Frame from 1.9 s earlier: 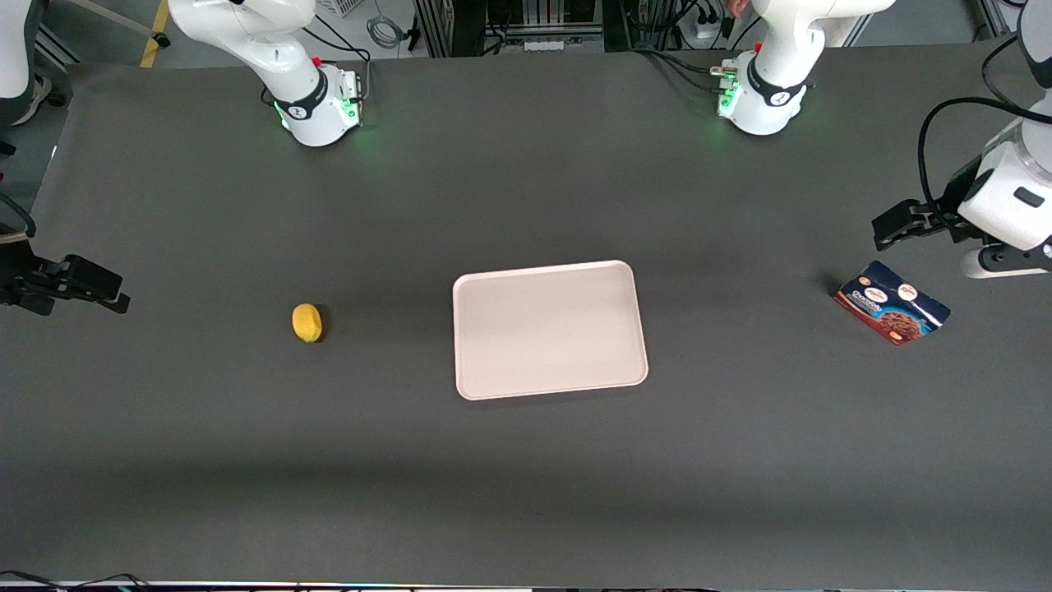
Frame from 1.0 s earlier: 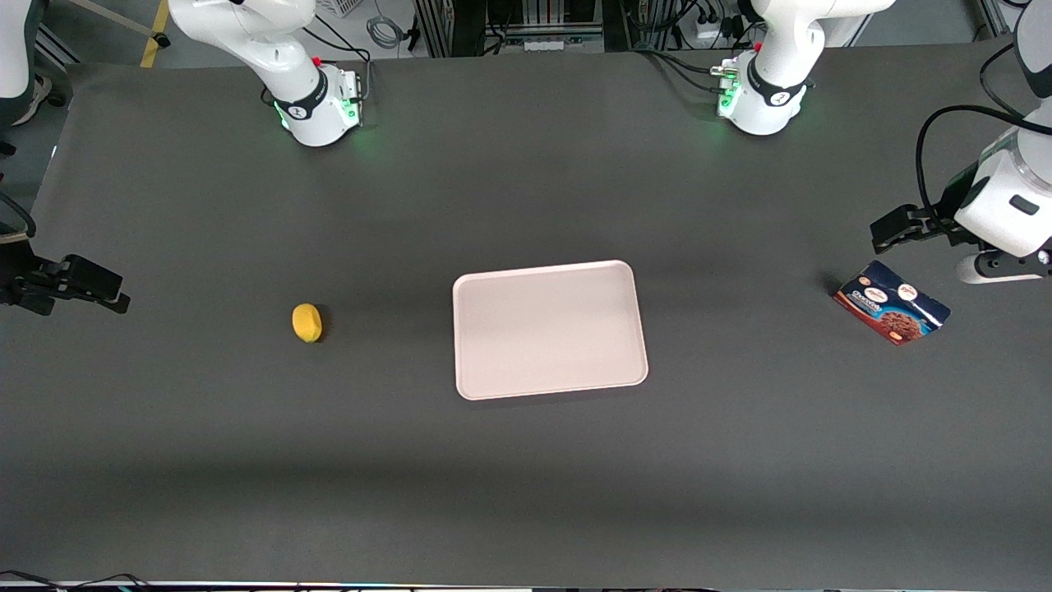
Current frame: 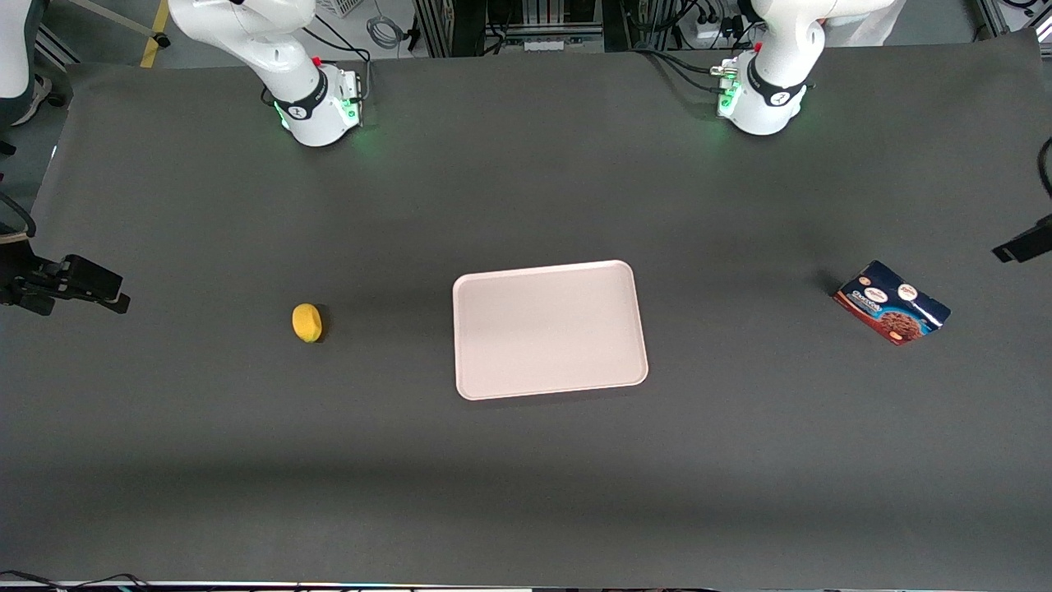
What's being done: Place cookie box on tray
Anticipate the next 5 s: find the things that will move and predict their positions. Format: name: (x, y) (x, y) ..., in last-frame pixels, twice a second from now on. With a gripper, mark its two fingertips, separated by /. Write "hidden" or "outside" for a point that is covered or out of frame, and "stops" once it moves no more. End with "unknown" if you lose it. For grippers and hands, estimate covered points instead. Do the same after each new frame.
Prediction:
blue and red cookie box: (891, 303) (891, 303) (891, 303) (891, 303) (891, 303) (891, 303) (891, 303) (891, 303) (890, 306) (896, 309) (951, 287)
right gripper: (994, 252)/(1003, 260) (986, 274)/(994, 281) (928, 288)/(936, 294) (908, 296)/(915, 303) (901, 307)/(903, 304) (893, 314)/(892, 304) (883, 317)/(883, 304) (878, 317)/(879, 304) (879, 313)/(879, 305) (890, 312)/(887, 308) (952, 289)/(947, 288)

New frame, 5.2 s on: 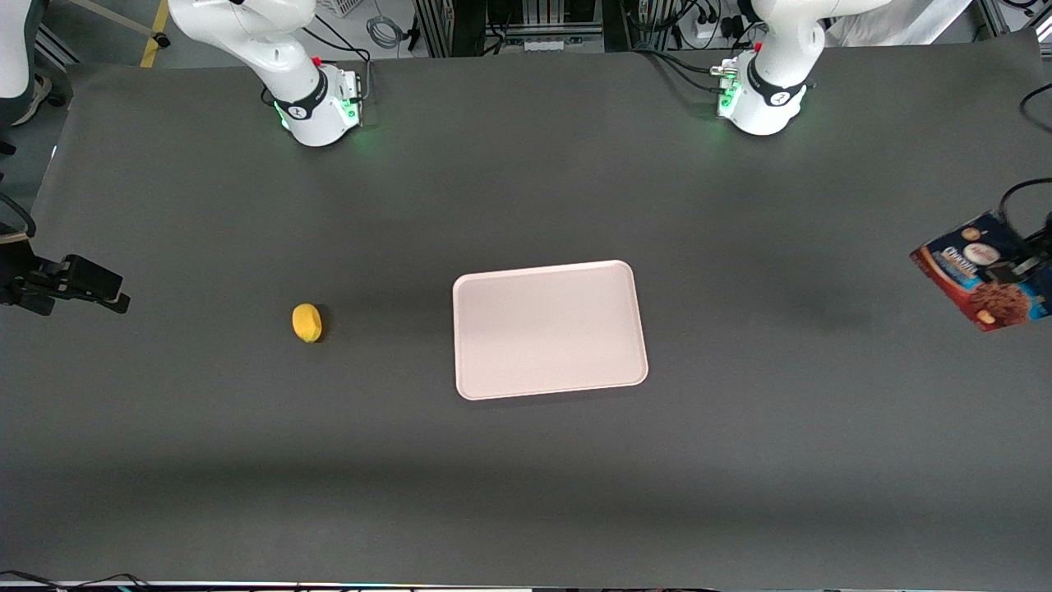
blue and red cookie box: (985, 271) (1008, 253) (822, 232) (705, 256) (623, 307) (612, 329) (607, 334) (609, 327) stops
right gripper: (990, 273)/(983, 275) (1014, 253)/(1008, 257) (814, 227)/(812, 232) (702, 250)/(693, 256) (631, 303)/(608, 306) (623, 326)/(600, 329) (618, 331)/(595, 334) (621, 325)/(598, 328) (623, 323)/(598, 327) (628, 323)/(594, 328) (635, 322)/(587, 329)

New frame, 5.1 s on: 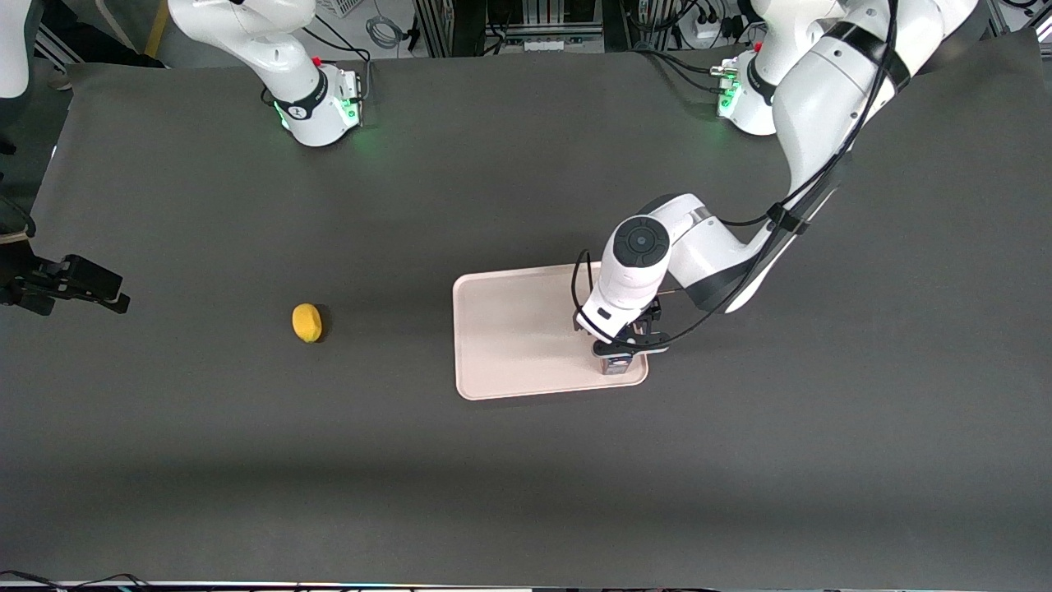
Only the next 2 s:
right gripper: (636, 322)/(585, 329) (646, 296)/(595, 295) (723, 242)/(694, 249) (859, 207)/(863, 235) (911, 219)/(914, 247)

